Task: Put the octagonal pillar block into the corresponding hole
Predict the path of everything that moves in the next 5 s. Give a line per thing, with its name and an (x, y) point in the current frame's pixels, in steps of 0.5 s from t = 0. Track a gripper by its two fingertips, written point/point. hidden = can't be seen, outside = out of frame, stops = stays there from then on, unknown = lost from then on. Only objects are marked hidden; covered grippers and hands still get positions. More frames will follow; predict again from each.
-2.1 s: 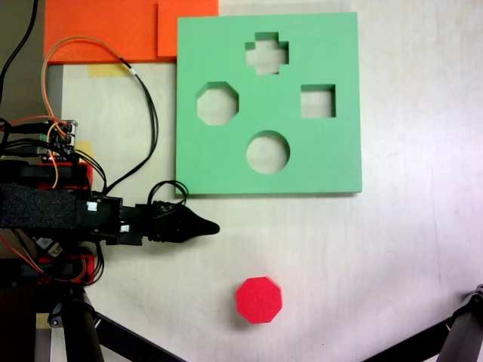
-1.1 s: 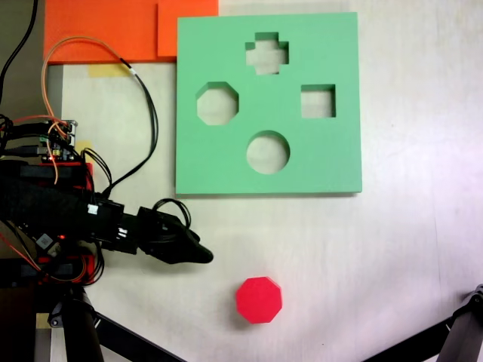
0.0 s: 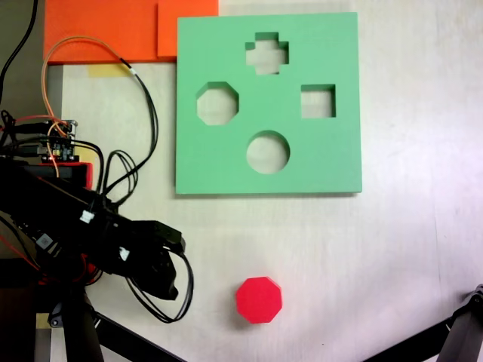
red octagonal block: (259, 300) (259, 300) (259, 300) (259, 300) (259, 300) (259, 300) (258, 298) (257, 293) (257, 289) (257, 287) (250, 259)
gripper: (181, 293)/(179, 255) (230, 337)/(225, 278) (256, 335)/(249, 275) (270, 331)/(260, 269) (271, 331)/(259, 271) (258, 328)/(245, 269) (256, 323)/(241, 268) (253, 320)/(238, 266) (256, 318)/(240, 264) (259, 313)/(244, 267) (256, 304)/(244, 261)

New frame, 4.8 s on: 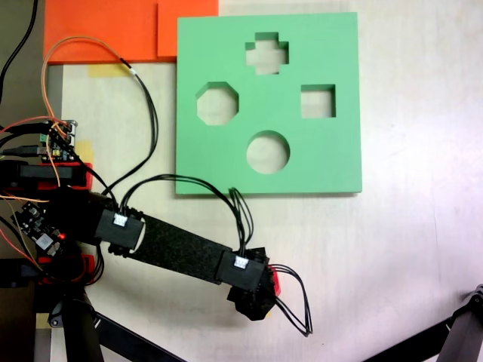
red octagonal block: (257, 287) (240, 217) (223, 148) (217, 109) (215, 97) (216, 94) (216, 94) (216, 97) stops
gripper: (256, 311)/(243, 267) (258, 271)/(247, 225) (226, 160)/(214, 117) (222, 134)/(210, 93) (223, 122)/(210, 82) (226, 119)/(210, 81) (231, 118)/(210, 83) (238, 129)/(210, 78) (253, 122)/(202, 88) (272, 233)/(247, 208) (224, 220)/(205, 218)

